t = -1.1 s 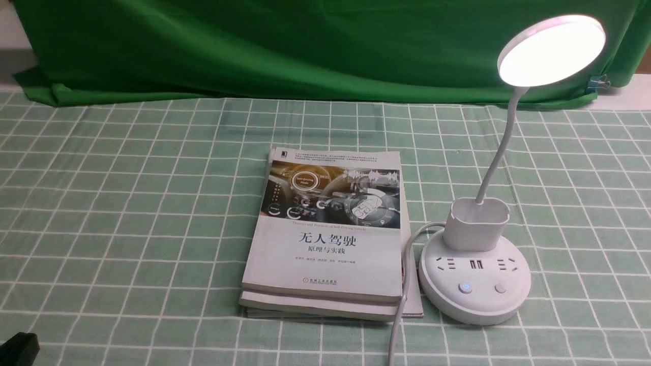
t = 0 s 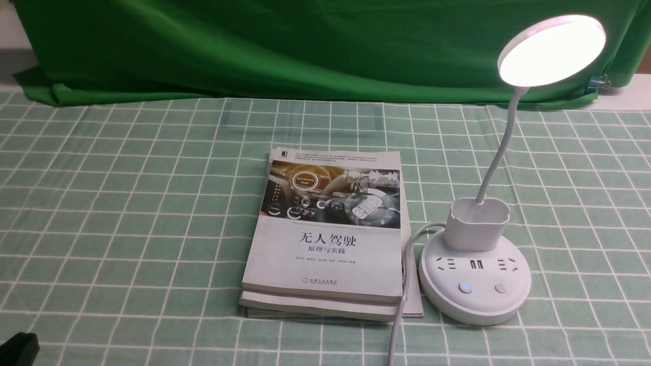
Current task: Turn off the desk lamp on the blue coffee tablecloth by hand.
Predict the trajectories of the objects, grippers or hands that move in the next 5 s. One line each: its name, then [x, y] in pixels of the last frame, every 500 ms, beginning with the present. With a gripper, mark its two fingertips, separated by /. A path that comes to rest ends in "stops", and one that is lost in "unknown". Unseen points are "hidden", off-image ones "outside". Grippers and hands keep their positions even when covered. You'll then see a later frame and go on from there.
robot's right gripper: outside outside outside outside [539, 286]/[542, 286] [503, 285]/[506, 285] [501, 285]/[503, 285] [502, 276]/[505, 276] [497, 284]/[500, 283] [501, 267]/[503, 267] [498, 283]/[501, 282]

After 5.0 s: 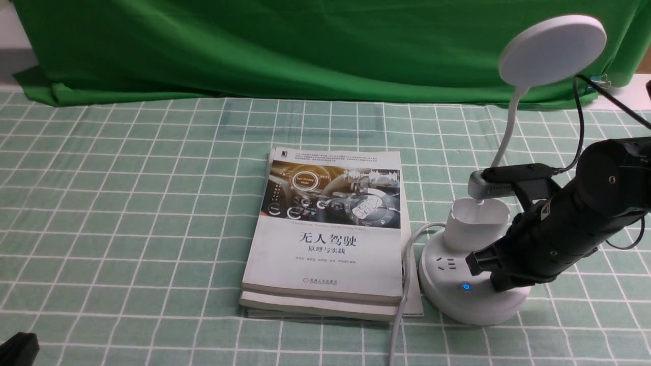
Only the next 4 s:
robot's right gripper: [498, 283]/[501, 282] [506, 262]/[509, 261] [573, 276]/[576, 275] [618, 299]/[625, 299] outside outside outside stops

